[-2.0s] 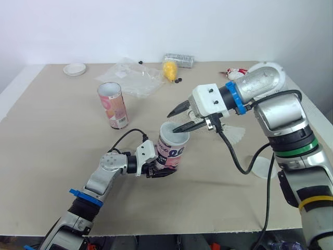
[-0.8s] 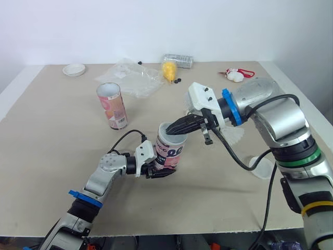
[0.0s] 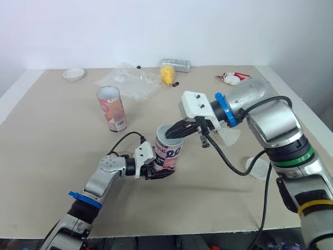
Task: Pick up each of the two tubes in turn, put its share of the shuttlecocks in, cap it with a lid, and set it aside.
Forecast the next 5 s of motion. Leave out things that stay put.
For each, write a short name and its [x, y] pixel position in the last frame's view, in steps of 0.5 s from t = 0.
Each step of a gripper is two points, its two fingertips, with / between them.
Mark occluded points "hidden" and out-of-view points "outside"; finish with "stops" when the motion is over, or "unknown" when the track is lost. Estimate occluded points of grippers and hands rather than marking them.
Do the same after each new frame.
pink tube with dark blue lettering: [168, 149] [169, 150] [170, 151] [167, 153] [168, 153] [166, 155] [165, 158] [160, 160] [178, 156] [229, 145] [280, 133]
white round plastic lid: [170, 135] [171, 136] [172, 138] [168, 141] [170, 141] [166, 143] [166, 146] [161, 149] [181, 146] [238, 132] [295, 118]
white round plastic lid: [258, 168] [258, 169] [263, 173] [261, 172] [262, 171] stops
left gripper: [175, 171]/[168, 153] [175, 172]/[168, 154] [176, 175]/[169, 155] [169, 179]/[162, 155] [155, 179]/[149, 156] [148, 186]/[142, 162] [143, 191]/[137, 166] [144, 190]/[138, 165] [147, 188]/[141, 163] [155, 184]/[148, 160] [162, 181]/[154, 157]
right gripper: [166, 137]/[165, 134] [160, 139]/[160, 135] [193, 126]/[194, 119] [191, 168]/[195, 145] [175, 177]/[181, 154] [165, 180]/[171, 157] [159, 184]/[164, 162] [153, 184]/[159, 163] [167, 177]/[175, 159] [209, 161]/[222, 148] [252, 145]/[269, 137]

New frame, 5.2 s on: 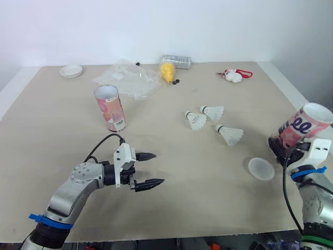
pink and orange tube with barcode: [110, 108] [112, 108] [114, 108] [114, 107] [115, 107] [115, 107] [113, 106] [112, 106] [113, 105] [113, 104] [122, 111]
left gripper: [164, 180]/[157, 156] [164, 180]/[157, 156] [164, 180]/[157, 156] [156, 171]/[146, 150] [148, 162]/[134, 145] [140, 153]/[123, 140] [126, 139]/[105, 135] [125, 129]/[102, 126] [127, 123]/[105, 120] [127, 119]/[107, 116] [131, 126]/[114, 120]
right gripper: [269, 139]/[288, 132] [269, 144]/[290, 137] [268, 150]/[291, 143] [240, 152]/[257, 139] [212, 155]/[223, 135] [183, 157]/[188, 131] [161, 153]/[165, 129] [154, 148]/[160, 125] [153, 145]/[160, 123] [154, 144]/[161, 122] [162, 141]/[172, 122]

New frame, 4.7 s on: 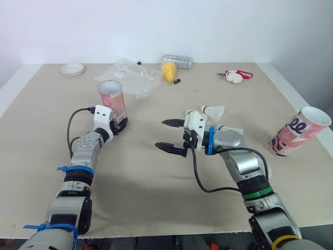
pink tube with dark blue lettering: [299, 132] [299, 132] [299, 132] [299, 131] [295, 129] stops
white round plastic lid: [316, 116] [317, 116] [317, 116] [317, 116] [312, 113] stops
pink and orange tube with barcode: [113, 104] [128, 117] [142, 130] [156, 143] [153, 141] [151, 140] stops
white round plastic lid: [260, 170] [260, 169] [260, 169] [260, 169] [256, 167] stops
white feather shuttlecock: [197, 119] [197, 119] [197, 119] [197, 118] [193, 118] [190, 116] [184, 115] [177, 115] [172, 116] hidden hidden
white feather shuttlecock: [231, 134] [231, 134] [231, 134] [231, 133] [227, 132] [225, 132] [225, 132] hidden hidden hidden hidden
left gripper: [127, 117]/[107, 115] [134, 132]/[118, 124] [140, 147]/[129, 133] [146, 161]/[140, 143] [143, 161]/[138, 142] stops
right gripper: [155, 144]/[161, 122] [168, 139]/[178, 122] [181, 134]/[196, 122] [194, 129]/[213, 121] [183, 124]/[202, 117] [179, 119]/[192, 114] [181, 119]/[186, 115] [178, 124]/[184, 118] [181, 129]/[189, 123] [193, 134]/[204, 128] [204, 140]/[219, 134]

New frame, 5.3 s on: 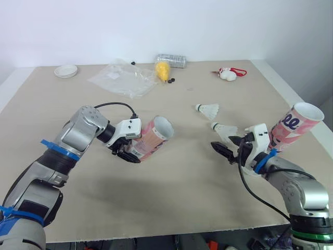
white feather shuttlecock: [225, 132] [223, 131] [210, 126] [182, 109] hidden hidden hidden hidden hidden hidden hidden
white feather shuttlecock: [208, 110] [208, 111] [209, 111] [209, 111] [209, 111] [209, 111] [208, 110] [207, 109] [205, 108] [190, 116] [172, 126]
right gripper: [211, 143]/[228, 137] [208, 135]/[224, 130] [204, 131]/[210, 127] [182, 121]/[189, 112] [192, 113]/[204, 103] [202, 105]/[218, 93] [203, 106]/[217, 96] [201, 109]/[211, 102] [200, 112]/[206, 108] [191, 123]/[192, 111] [180, 136]/[176, 112]

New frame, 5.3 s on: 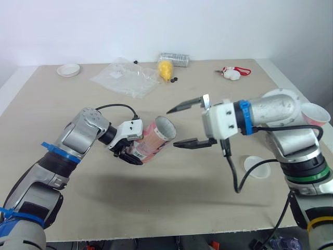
pink tube with dark blue lettering: [298, 128] [298, 128] [299, 128] [288, 124] [295, 127] [298, 128] stops
white round plastic lid: [315, 113] [315, 113] [315, 113] [303, 108] [311, 111] [315, 113] [320, 115] stops
pink and orange tube with barcode: [152, 140] [153, 140] [152, 141] [147, 142] [152, 140] [153, 140] [169, 138] [172, 140] [177, 143] stops
white feather shuttlecock: [161, 132] [161, 132] hidden hidden hidden [161, 132] [171, 127] [174, 131] [179, 134] stops
left gripper: [143, 164]/[138, 144] [142, 164]/[138, 143] [143, 164]/[138, 143] [138, 164]/[134, 143] [142, 164]/[138, 144] [144, 165]/[139, 144] [170, 162]/[164, 144] [180, 161]/[169, 144] [182, 164]/[172, 147] stops
right gripper: [173, 144]/[166, 113] [170, 124]/[169, 121] [151, 138]/[150, 135] [141, 143]/[140, 140] [156, 135]/[155, 132] [175, 123]/[174, 120] [194, 106]/[195, 104] [208, 121]/[209, 118] [232, 152]/[231, 135] [250, 166]/[245, 144] [255, 162]/[251, 151]

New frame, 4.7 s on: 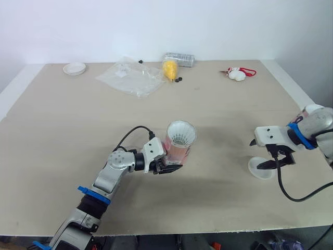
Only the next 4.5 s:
white round plastic lid: [261, 168] [260, 166] [241, 155] [213, 121] [186, 124] [179, 130] [184, 127] [182, 129] stops
right gripper: [257, 167]/[249, 145] [253, 158]/[253, 155] [237, 145]/[237, 142] [210, 109]/[210, 105] [183, 111]/[181, 106] [175, 118]/[174, 115] [181, 115]/[179, 111] [179, 122]/[176, 114] [178, 129]/[172, 118] [178, 112]/[176, 106]

